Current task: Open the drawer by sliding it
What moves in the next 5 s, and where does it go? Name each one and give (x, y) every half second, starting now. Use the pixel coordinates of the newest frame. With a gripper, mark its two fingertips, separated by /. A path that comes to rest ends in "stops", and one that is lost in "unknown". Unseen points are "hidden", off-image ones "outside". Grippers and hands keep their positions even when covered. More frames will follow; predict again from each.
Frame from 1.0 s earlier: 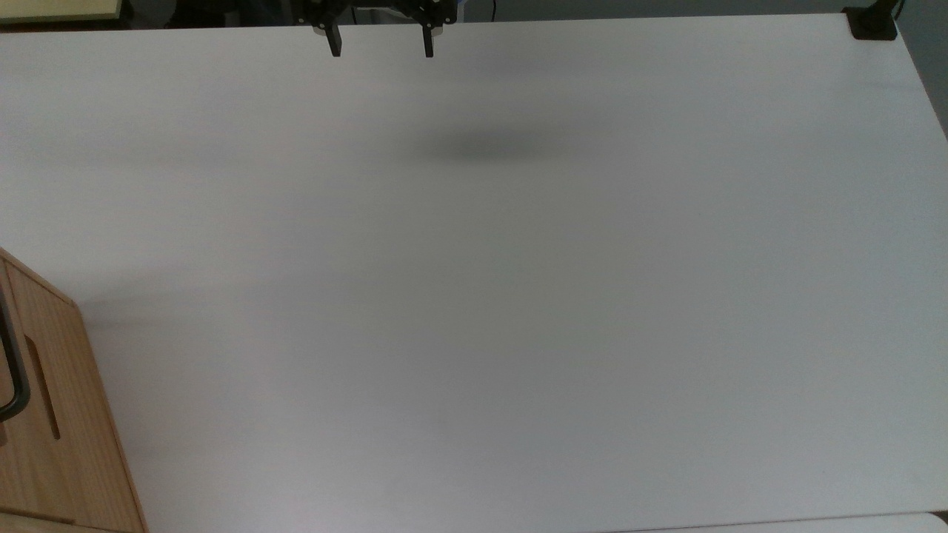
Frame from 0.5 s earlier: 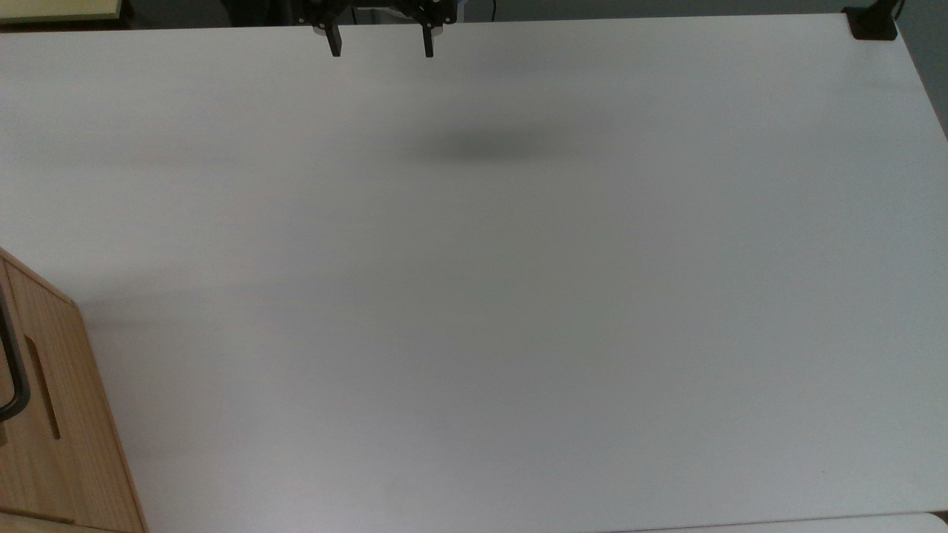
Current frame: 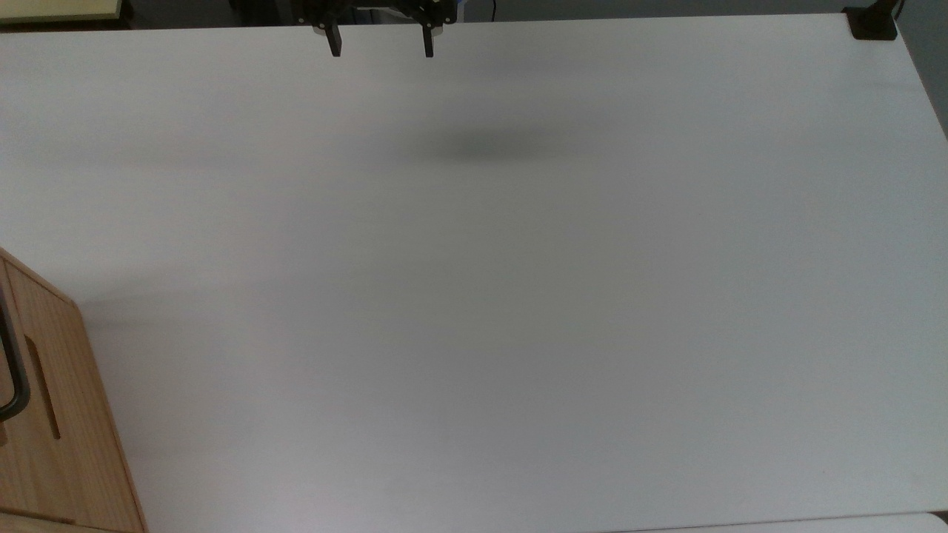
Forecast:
wooden drawer with black handle: (21, 397) (21, 397) (21, 397) (21, 397) (21, 397) (21, 397) (21, 397) (20, 398) (29, 394) (62, 354) (112, 313)
gripper: (339, 52)/(424, 52) (339, 52)/(424, 52) (300, 68)/(388, 62) (168, 140)/(265, 137) (33, 204)/(141, 214) outside/(74, 269) outside outside outside (86, 246)/(105, 248) (239, 181)/(255, 181)

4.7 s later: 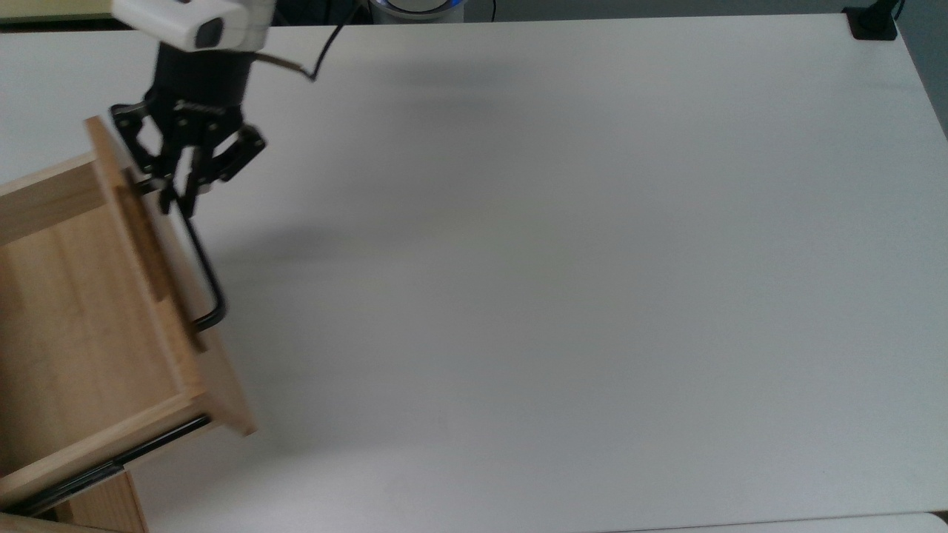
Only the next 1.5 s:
wooden drawer with black handle: (81, 329) (137, 300) (160, 289) (160, 289)
gripper: (156, 215)/(174, 216) (281, 160)/(296, 159) (322, 85)/(398, 86) (362, 57)/(442, 66)

